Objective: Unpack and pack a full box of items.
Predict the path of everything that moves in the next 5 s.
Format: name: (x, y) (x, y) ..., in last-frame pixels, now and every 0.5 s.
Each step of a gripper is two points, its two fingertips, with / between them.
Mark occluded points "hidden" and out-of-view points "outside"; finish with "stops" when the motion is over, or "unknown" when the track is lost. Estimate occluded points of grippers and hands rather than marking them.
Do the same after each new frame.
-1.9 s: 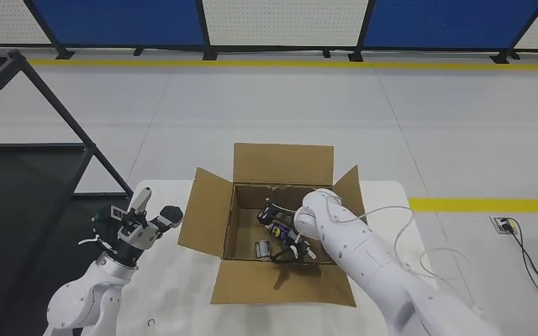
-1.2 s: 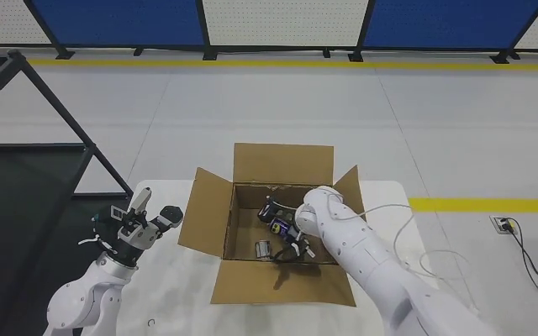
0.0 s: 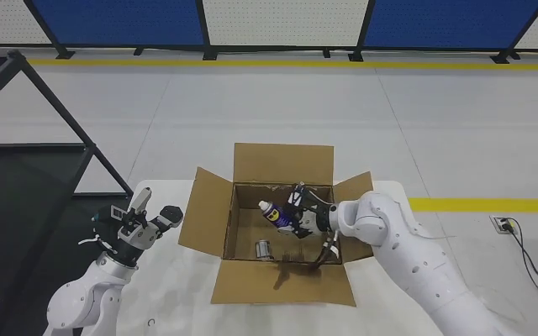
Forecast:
blue spray can: (276, 216) (273, 216) (327, 233) (382, 249) (403, 266) (409, 267) (407, 273) (403, 280) (399, 285) (400, 286) (404, 290)
robot's right gripper: (279, 229)/(284, 217) (275, 229)/(280, 216) (297, 244)/(300, 225) (372, 265)/(376, 246) (395, 284)/(399, 265) (397, 281)/(402, 264) (398, 289)/(403, 275) (398, 294)/(403, 281) (395, 295)/(400, 284) (394, 297)/(400, 286) (398, 302)/(403, 291)

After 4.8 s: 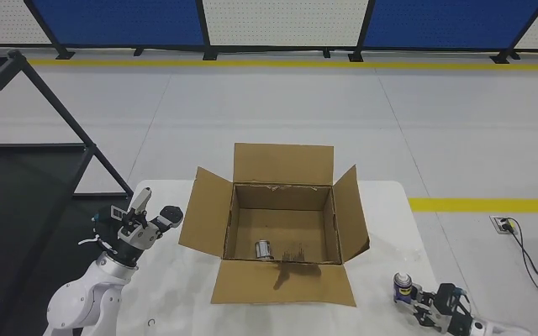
blue spray can: (403, 288) (405, 292) (409, 298) (409, 298) (406, 285) (403, 274) stops
robot's left gripper: (179, 210)/(145, 189) (179, 210)/(145, 189) (179, 210)/(145, 189) (179, 210)/(145, 189) (179, 210)/(145, 189) (179, 210)/(145, 189) (179, 210)/(145, 189) (179, 210)/(145, 189) (179, 210)/(145, 189) (173, 217)/(150, 194) (167, 227)/(144, 205)
robot's right gripper: (397, 300)/(403, 289) (397, 307)/(404, 290) (400, 317)/(414, 284) (402, 317)/(417, 280) (399, 291)/(404, 280) (394, 273)/(401, 264) (394, 286)/(414, 259) (422, 291)/(445, 246) (422, 291)/(446, 245) (401, 272)/(434, 208) (359, 266)/(390, 192)

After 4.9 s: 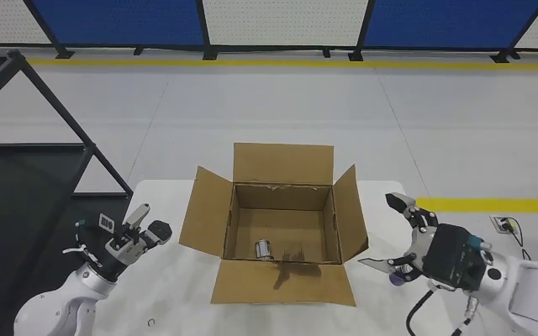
robot's left gripper: (167, 227)/(145, 205) (167, 227)/(145, 205) (169, 231)/(147, 210) (165, 233)/(139, 213) (165, 233)/(140, 213) (162, 232)/(134, 212) (162, 231)/(134, 210) (174, 236)/(154, 214) (182, 240)/(162, 219) (184, 240)/(166, 218) (178, 238)/(159, 217)
robot's right gripper: (358, 266)/(388, 192) (358, 268)/(388, 193) (301, 241)/(330, 171) (256, 219)/(288, 171) (253, 223)/(285, 175) (246, 235)/(283, 202) (242, 236)/(286, 214) (242, 243)/(286, 226) (240, 247)/(284, 233) (241, 249)/(285, 239) (246, 254)/(280, 246)

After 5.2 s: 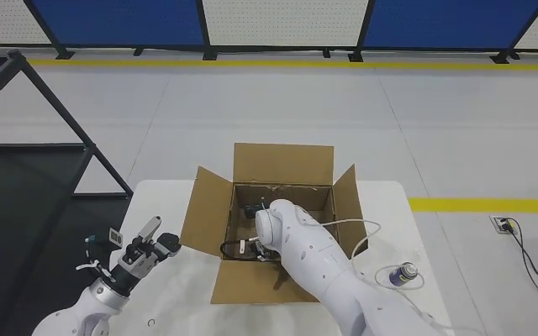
silver wire spool: (263, 250) (266, 239) (270, 227) (269, 219) (270, 214) (273, 212) (273, 205) (277, 201) (317, 219) (365, 241) (375, 246)
robot's left gripper: (176, 238)/(156, 217) (175, 239)/(156, 218) (180, 237)/(163, 216) (185, 237)/(170, 216) (188, 237)/(175, 216) (188, 238)/(176, 216) (192, 242)/(182, 220) (200, 242)/(193, 220) (201, 242)/(195, 219) (206, 242)/(201, 219) (206, 242)/(201, 219)
robot's right gripper: (250, 254)/(275, 248) (259, 239)/(269, 238) (262, 223)/(271, 221) (262, 218)/(269, 215) (263, 212)/(269, 207) (266, 212)/(272, 206) (265, 209)/(269, 203) (272, 201)/(275, 194) (296, 219)/(299, 208) (364, 244)/(365, 230) (370, 247)/(372, 234)

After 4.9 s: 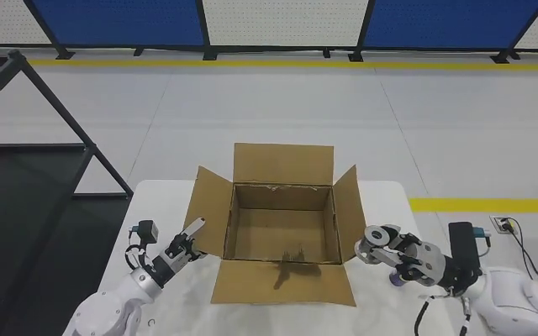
silver wire spool: (372, 244) (390, 250) (396, 270) (398, 294) (394, 304) (386, 302) (379, 299) stops
robot's right gripper: (370, 247)/(372, 234) (384, 250)/(387, 237) (403, 288)/(406, 275) (398, 306)/(400, 293) (396, 308)/(398, 295) (386, 303)/(389, 291) (378, 298)/(382, 288) (374, 304)/(383, 284) (375, 308)/(385, 282) (376, 312)/(391, 277) (390, 334)/(408, 287)

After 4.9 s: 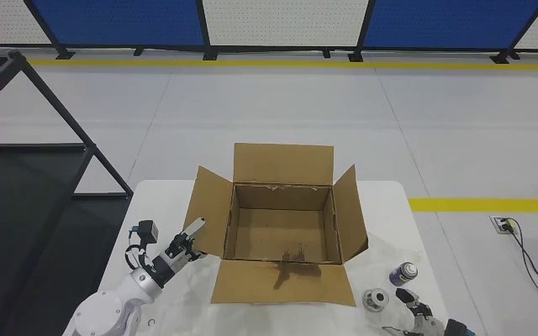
robot's left gripper: (206, 242)/(201, 219) (206, 242)/(201, 219) (194, 241)/(188, 218) (174, 247)/(160, 226) (177, 251)/(163, 231) (177, 249)/(161, 227) (181, 258)/(176, 234) (190, 285)/(193, 262) (210, 299)/(216, 275) (214, 297)/(220, 271) (224, 297)/(229, 274)
robot's right gripper: (385, 332)/(402, 287) (398, 332)/(420, 278) (385, 319)/(414, 263) (363, 285)/(404, 215) (336, 262)/(373, 193) (329, 254)/(368, 183) (305, 217)/(336, 150) (301, 214)/(331, 149) (301, 223)/(330, 156) (304, 234)/(333, 166) (304, 234)/(333, 166)

